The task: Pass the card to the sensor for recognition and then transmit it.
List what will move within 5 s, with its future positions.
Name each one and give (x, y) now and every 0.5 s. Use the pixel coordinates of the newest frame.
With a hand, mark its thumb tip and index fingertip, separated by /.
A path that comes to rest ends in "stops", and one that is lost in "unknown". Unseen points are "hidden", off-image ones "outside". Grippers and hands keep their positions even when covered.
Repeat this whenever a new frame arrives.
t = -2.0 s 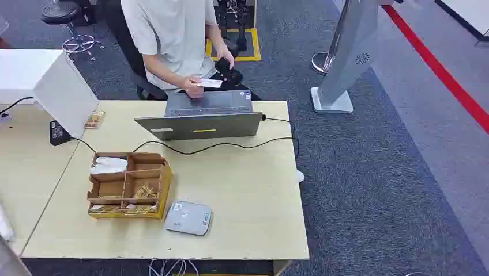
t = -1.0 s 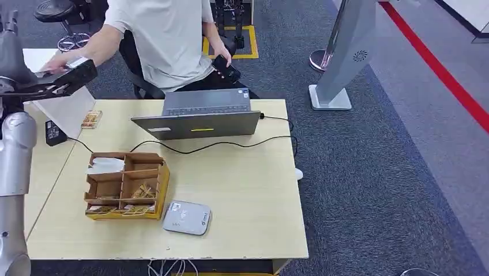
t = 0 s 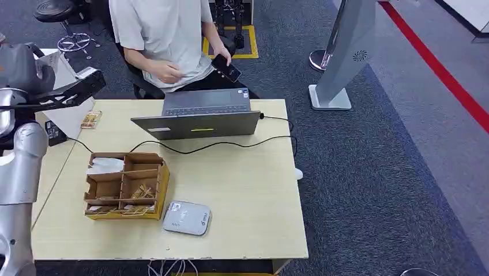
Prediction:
white ID card: (46, 59) (60, 69) (137, 127) (184, 169) (177, 181) (182, 189) (185, 201) (186, 205) (184, 207) (180, 210) (176, 189)
gray robot hand: (45, 64)/(41, 53) (60, 72)/(57, 61) (135, 131)/(134, 121) (183, 172)/(184, 162) (184, 187)/(186, 176) (183, 192)/(187, 182) (183, 202)/(187, 192) (181, 206)/(185, 196) (180, 208)/(184, 199) (177, 213)/(182, 204) (174, 193)/(177, 183)
human hand on the left: (181, 73)/(178, 79) (190, 91)/(188, 95) (198, 82)/(196, 91) (200, 76)/(203, 85) (199, 75)/(203, 85) (199, 79)/(202, 88) (199, 80)/(200, 89) (199, 81)/(198, 90) (199, 83)/(197, 91) stops
human hand on the right: (215, 56)/(228, 66) (212, 58)/(231, 66) (199, 66)/(217, 72) (98, 1)/(89, 4) outside outside outside outside outside outside outside

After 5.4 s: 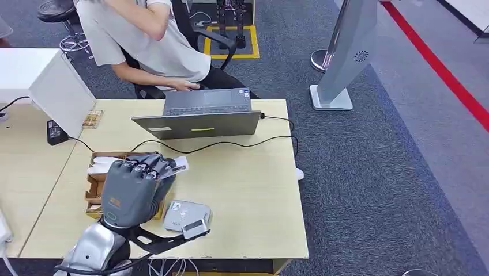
white ID card: (173, 168) (118, 120) (84, 91) (95, 99) (112, 109) (132, 118) stops
gray robot hand: (172, 173)/(172, 163) (116, 125)/(115, 116) (81, 95)/(75, 79) (85, 103)/(70, 65) (91, 110)/(69, 57) (112, 136)/(98, 83) (146, 184)/(147, 135) (151, 201)/(156, 156) (151, 218)/(160, 170) (151, 253)/(155, 203) (148, 248)/(146, 200)
human hand on the left: (199, 86)/(193, 91) (198, 88)/(191, 92) (197, 88)/(189, 92) (197, 88)/(189, 92) (196, 88)/(189, 92) (196, 88)/(189, 92) (196, 88)/(189, 92) (196, 88)/(189, 92) (192, 81)/(197, 84) (174, 85)/(179, 90) outside
human hand on the right: outside outside (98, 71)/(101, 100) (105, 87)/(110, 102) (119, 101)/(124, 107) (152, 94)/(156, 102) (180, 69)/(184, 80) outside outside outside outside

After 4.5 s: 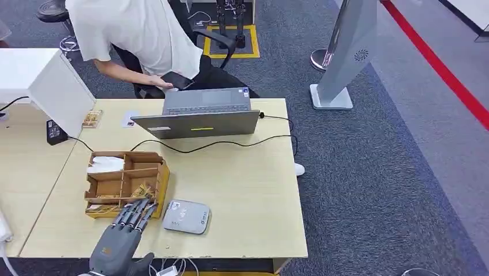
gray robot hand: (151, 255)/(155, 205) (147, 248)/(145, 200) (144, 240)/(135, 194) (139, 233)/(126, 189) (133, 229)/(119, 186) (132, 223)/(118, 182) (136, 218)/(121, 176) (133, 211)/(128, 190) (131, 207)/(131, 200) stops

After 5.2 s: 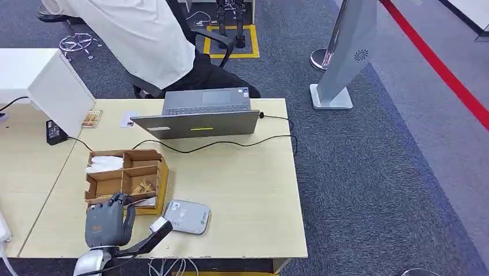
yellow printed card: (137, 202) (137, 202) (137, 202) (125, 219) (114, 237) (112, 240) stops
gray robot hand: (131, 207)/(131, 200) (131, 207)/(131, 200) (131, 207)/(131, 200) (122, 198)/(103, 173) (113, 188)/(76, 146) (118, 190)/(88, 140) (131, 206)/(123, 156) (135, 210)/(126, 159) (135, 210)/(128, 160) (134, 213)/(124, 166) (132, 217)/(121, 172)
human hand on the left: outside outside outside outside (199, 37)/(217, 41) (206, 75)/(215, 83) (203, 82)/(207, 88) (200, 82)/(205, 88) stops
human hand on the right: outside outside outside outside outside (231, 50)/(239, 50) (236, 87)/(252, 83) stops

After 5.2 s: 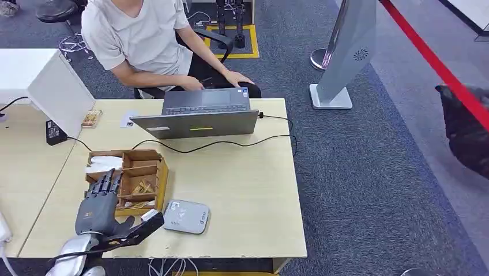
yellow printed card: (135, 206) (135, 206) (135, 206) (135, 206) (135, 205) (134, 203) (134, 200) (132, 200) (129, 189) (125, 176) (108, 139)
gray robot hand: (131, 218)/(120, 174) (133, 214)/(121, 169) (135, 211)/(122, 166) (135, 212)/(123, 167) (135, 213)/(125, 171) (132, 209)/(126, 182) (129, 204)/(128, 193) (128, 204)/(127, 195) (121, 194)/(121, 186) (113, 182)/(114, 174) (95, 147)/(97, 138)
human hand on the right: (238, 87)/(253, 84) (238, 87)/(253, 84) (238, 87)/(253, 84) (238, 87)/(253, 84) (238, 87)/(253, 84) (241, 87)/(253, 84) (244, 87)/(254, 84) (207, 56)/(213, 66) (177, 69)/(183, 84) (151, 95)/(158, 112) (119, 95)/(123, 118)

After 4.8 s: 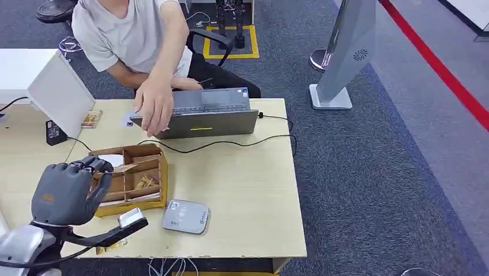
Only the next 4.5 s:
yellow printed card: (122, 168) (86, 95) (88, 81) (115, 69) (96, 105) (90, 120) (92, 120) (93, 120) hidden hidden
gray robot hand: (108, 175)/(110, 167) (76, 104)/(77, 95) (82, 87)/(81, 77) (95, 103)/(75, 57) (79, 114)/(52, 57) outside outside outside outside outside
human hand on the right: (136, 110)/(144, 128) (94, 73)/(91, 104) (89, 75)/(94, 87) (109, 66)/(108, 75) (99, 88)/(96, 102) (80, 120)/(86, 127) (83, 119)/(87, 126) (91, 116)/(95, 125) (98, 149)/(100, 166) (105, 191)/(103, 217)

